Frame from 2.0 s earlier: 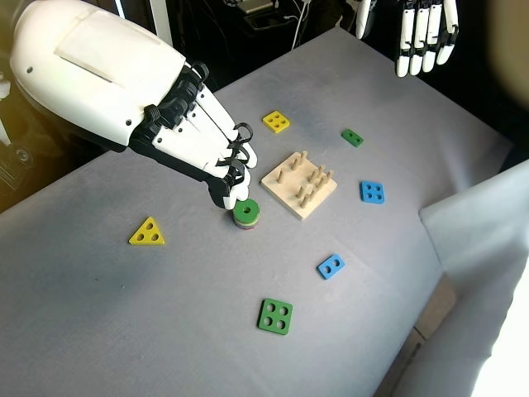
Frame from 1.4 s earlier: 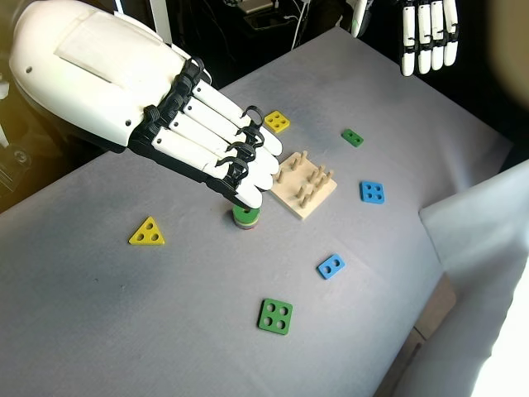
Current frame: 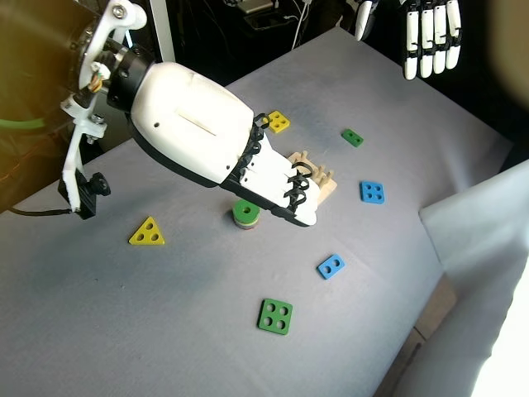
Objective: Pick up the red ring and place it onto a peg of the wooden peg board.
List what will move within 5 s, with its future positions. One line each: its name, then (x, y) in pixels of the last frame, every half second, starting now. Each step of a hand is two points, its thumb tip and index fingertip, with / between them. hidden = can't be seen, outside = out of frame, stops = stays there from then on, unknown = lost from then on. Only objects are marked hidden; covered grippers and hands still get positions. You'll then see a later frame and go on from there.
left robot hand: (227, 128) (236, 157) (249, 153) (242, 171) (239, 182) (235, 193) (232, 200) (231, 204) (231, 207) stops

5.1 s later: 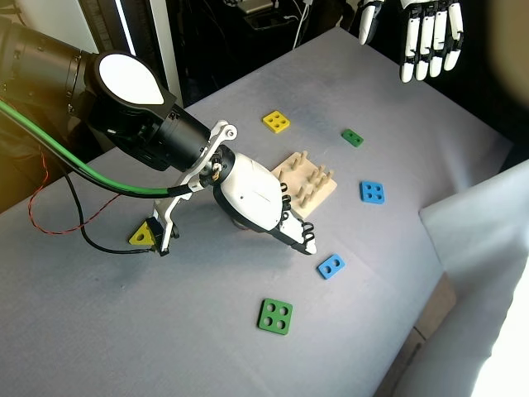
stack of coloured rings with green top and red bottom: (244, 215) (243, 216) (242, 217) (242, 218) (249, 216) (277, 198) (288, 165) (290, 148) (288, 155) (285, 161) (283, 166)
left robot hand: (231, 210) (230, 211) (229, 212) (229, 213) (234, 208) (259, 191) (267, 162) (270, 146) (268, 153) (266, 160) (264, 166)

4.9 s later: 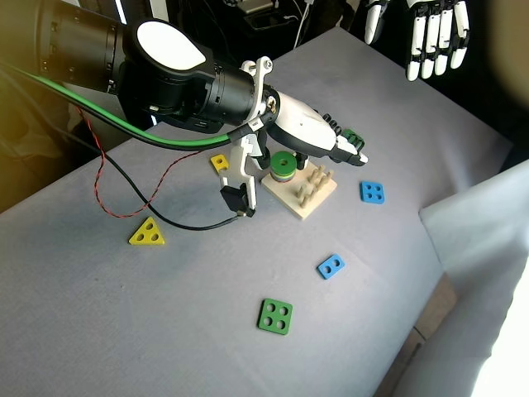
stack of coloured rings with green top and red bottom: (283, 166) (283, 167) (283, 168) (282, 169) (280, 170) (276, 174) stops
left robot hand: (264, 165) (264, 167) (264, 168) (264, 169) (263, 170) (258, 168) (252, 153) (248, 138) (236, 131) (224, 125) (217, 121)
right robot hand: (368, 42)/(412, 79) (368, 42)/(412, 79) (369, 42)/(412, 79) (369, 42)/(412, 79) (369, 42)/(412, 79) (369, 42)/(412, 79) (369, 42)/(412, 79) (370, 42)/(411, 77) (376, 43)/(409, 69) (382, 43)/(406, 60) (385, 44)/(405, 55)

